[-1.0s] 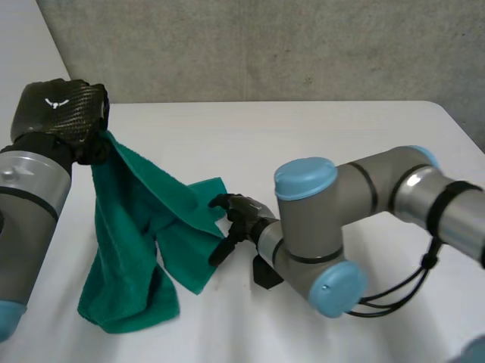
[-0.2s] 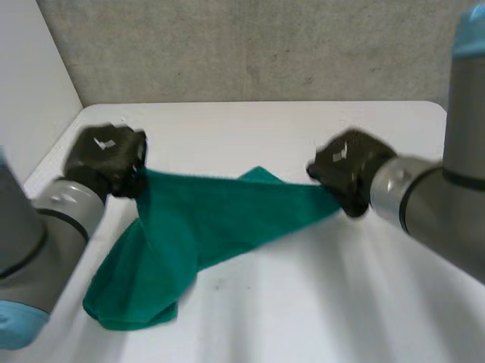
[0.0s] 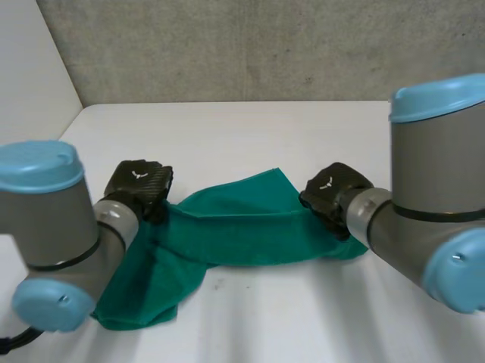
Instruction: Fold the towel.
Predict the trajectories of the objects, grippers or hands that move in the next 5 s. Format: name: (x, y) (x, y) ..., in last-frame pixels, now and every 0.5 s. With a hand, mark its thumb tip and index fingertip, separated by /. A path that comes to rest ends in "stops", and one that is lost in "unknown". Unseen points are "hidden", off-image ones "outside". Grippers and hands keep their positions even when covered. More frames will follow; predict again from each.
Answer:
green towel: (216, 242) (223, 134) (241, 157) (246, 213) (246, 213) (247, 212) (246, 211) (231, 208) (250, 199) (254, 34) (246, 175)
left robot hand: (164, 213)/(167, 198) (153, 100)/(152, 81) (171, 217)/(175, 176) (205, 295)/(224, 222) (229, 218)/(257, 184) (239, 214)/(250, 204) (194, 208)/(204, 195) (61, 250)/(74, 231) (101, 172)/(108, 157) (65, 21)/(67, 8) (123, 203)/(124, 186)
right robot hand: (320, 219)/(304, 203) (348, 93)/(339, 73) (359, 182)/(350, 164) (372, 234)/(361, 217) (369, 237)/(358, 222) (370, 237)/(359, 221) (377, 237)/(365, 221) (408, 242)/(388, 220) (400, 166)/(387, 149) (440, 17)/(432, 4) (365, 206)/(352, 187)

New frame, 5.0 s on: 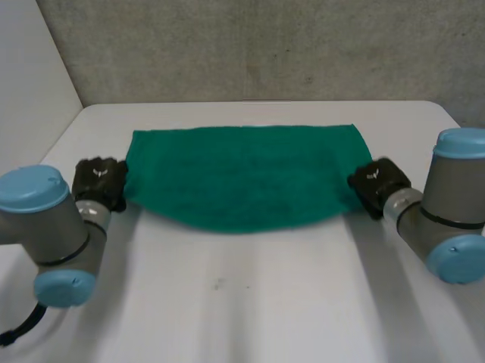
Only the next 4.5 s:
green towel: (246, 175) (265, 225) (271, 201) (271, 204) (282, 206) (341, 216) (288, 209) (269, 218) (255, 219) (244, 219)
left robot hand: (123, 203)/(124, 186) (99, 233)/(105, 216) (145, 170)/(149, 147) (152, 177)/(162, 115) (149, 214)/(150, 145) (144, 219)/(145, 150) (145, 218)/(147, 147) (208, 209)/(220, 138) (192, 213)/(202, 140) (179, 216)/(187, 142)
right robot hand: (365, 206)/(352, 187) (405, 233)/(387, 217) (377, 171)/(367, 147) (391, 181)/(382, 127) (407, 237)/(395, 198) outside (216, 219)/(198, 200) (300, 234)/(278, 175) (259, 245)/(233, 194) (226, 253)/(198, 209)

